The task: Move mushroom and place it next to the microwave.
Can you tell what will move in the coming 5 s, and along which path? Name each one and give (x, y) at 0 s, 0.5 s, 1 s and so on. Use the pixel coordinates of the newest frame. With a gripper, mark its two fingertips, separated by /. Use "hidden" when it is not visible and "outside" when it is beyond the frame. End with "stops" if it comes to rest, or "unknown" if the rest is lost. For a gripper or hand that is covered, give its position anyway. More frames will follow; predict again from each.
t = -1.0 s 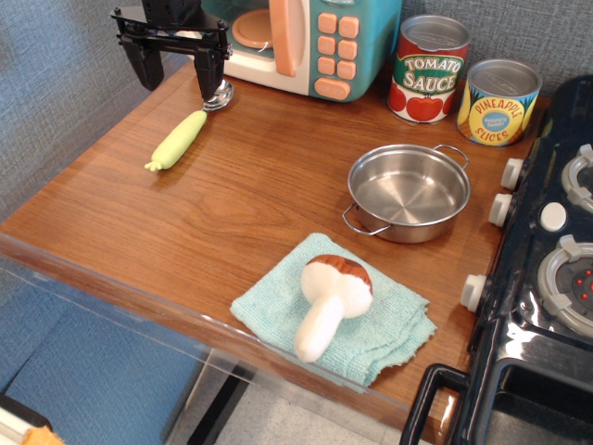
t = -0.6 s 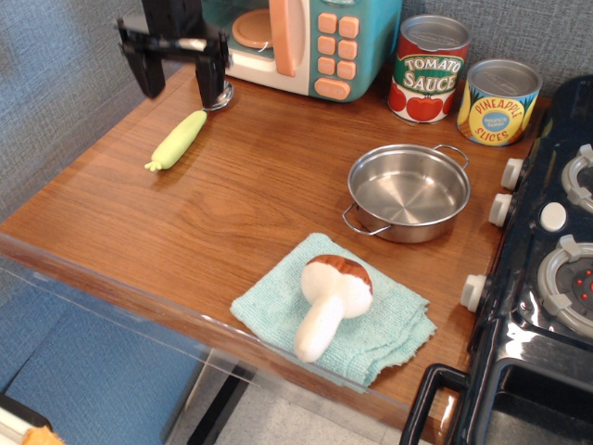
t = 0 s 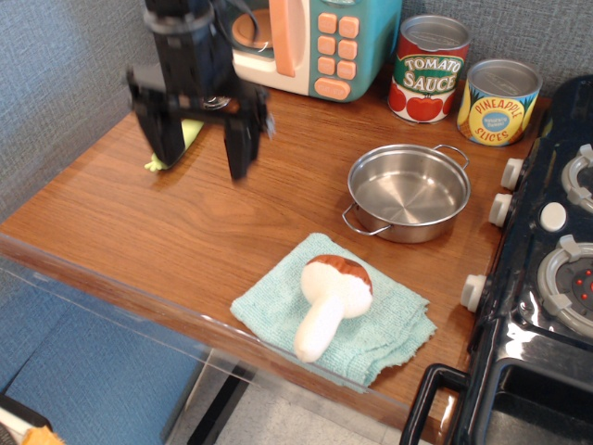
white and brown toy mushroom: (332, 302) (332, 302) (332, 302) (332, 302) (332, 302) (332, 302) (331, 296) (328, 280) (296, 171) (284, 112) (297, 121)
black robot gripper: (170, 165)/(238, 179) (222, 295)/(305, 319) (263, 345)/(336, 372) (279, 289)/(325, 304) (296, 185)/(313, 186) (287, 280)/(348, 302) (279, 313)/(341, 340) (292, 313)/(330, 329) (271, 203)/(300, 211) (262, 138)/(288, 144) (272, 144)/(299, 153)

